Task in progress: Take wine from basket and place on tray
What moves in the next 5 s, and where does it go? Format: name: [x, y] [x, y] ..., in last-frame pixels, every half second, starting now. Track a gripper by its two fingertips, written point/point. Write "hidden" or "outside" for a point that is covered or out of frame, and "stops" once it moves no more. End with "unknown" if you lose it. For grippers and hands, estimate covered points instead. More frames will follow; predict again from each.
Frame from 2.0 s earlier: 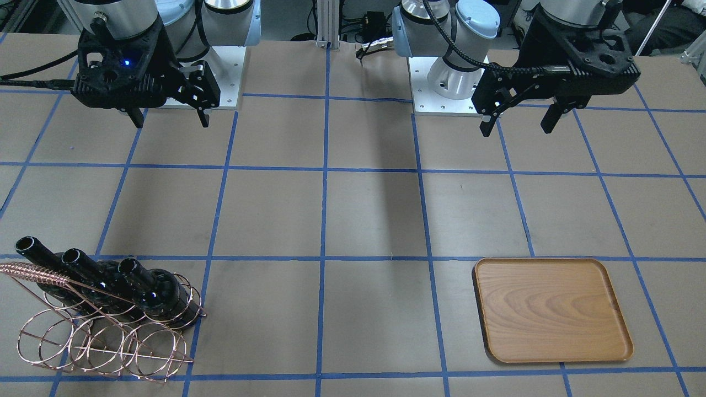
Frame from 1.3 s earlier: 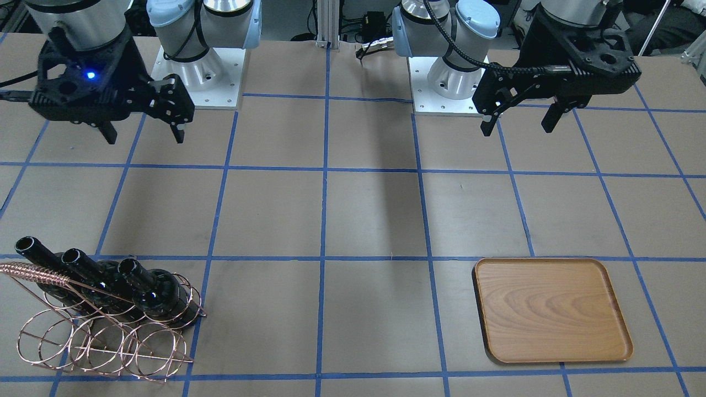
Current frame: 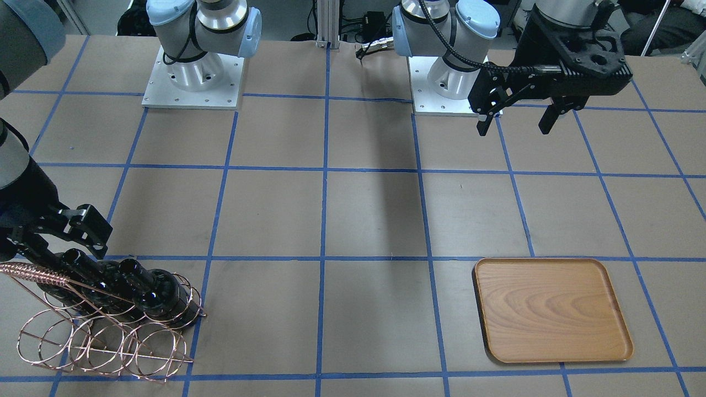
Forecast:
dark wine bottle: [108, 283] [108, 283] [108, 283] [106, 280] [94, 263] [82, 246] [103, 197] [230, 183] [341, 172] [351, 180] [361, 188]
robot's left gripper: [540, 131]/[483, 132] [540, 128]/[483, 129] [545, 126]/[488, 129] [547, 126]/[490, 130] [547, 127]/[490, 130] [548, 126]/[491, 130] [549, 125]/[492, 129] [552, 124]/[495, 128] [553, 123]/[496, 127] [556, 124]/[498, 127] [561, 124]/[503, 127]
robot's right gripper: [105, 254]/[48, 251] [105, 274]/[53, 271] [107, 274]/[63, 272] [107, 268]/[76, 268] [101, 268]/[81, 268] [68, 239]/[45, 239] [82, 154]/[57, 154] [249, 126]/[229, 125] [355, 143]/[338, 142] [372, 158]/[356, 158] [370, 162]/[354, 161]

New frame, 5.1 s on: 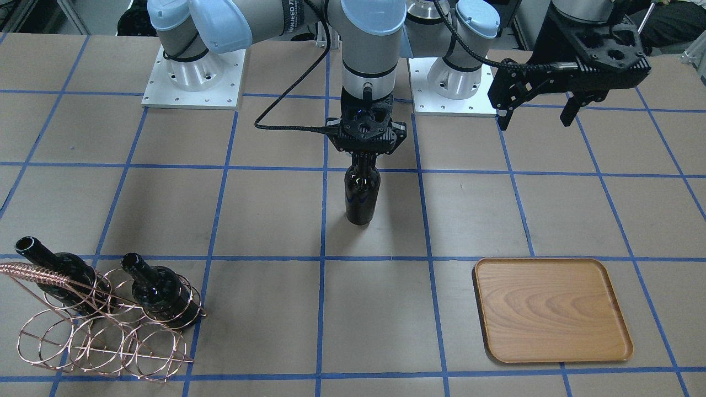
dark wine bottle: [362, 189] [361, 190] [361, 191] [361, 191] [361, 191] [361, 191] [370, 194] [393, 203] [449, 227] [557, 281] [565, 287]
robot's left gripper: [561, 124]/[503, 127] [561, 123]/[504, 127] [558, 123]/[500, 126] [535, 132]/[480, 136] [443, 144]/[389, 142] [392, 158]/[345, 154] [382, 164]/[346, 161] [380, 165]/[364, 164] [472, 198]/[455, 196] [591, 250]/[572, 248] [623, 273]/[605, 272]
robot's right gripper: [370, 162]/[354, 161] [371, 163]/[349, 161] [373, 163]/[325, 162] [256, 160]/[199, 164] [203, 135]/[142, 140] [204, 131]/[146, 135] [201, 131]/[142, 135] [201, 126]/[145, 129] [199, 122]/[145, 124] [188, 124]/[131, 125] [186, 124]/[128, 123]

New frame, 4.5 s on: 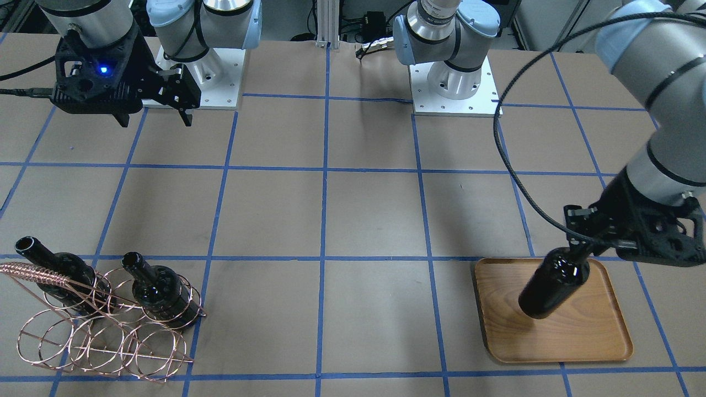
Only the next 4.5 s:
dark wine bottle: [557, 281] [565, 287] [574, 292] [582, 297] stops
robot's left gripper: [590, 249]/[570, 247] [623, 273]/[605, 272] [618, 267]/[601, 266] [624, 267]/[604, 266] [656, 225]/[599, 221] [592, 146]/[533, 145] [513, 147]/[453, 148] [512, 138]/[455, 136] [517, 130]/[461, 129] [525, 131]/[468, 132]
robot's right gripper: [189, 124]/[131, 125] [186, 124]/[128, 123] [186, 123]/[128, 122] [185, 124]/[127, 123] [185, 126]/[126, 125] [185, 128]/[127, 128] [181, 136]/[121, 135] [177, 143]/[116, 142] stops

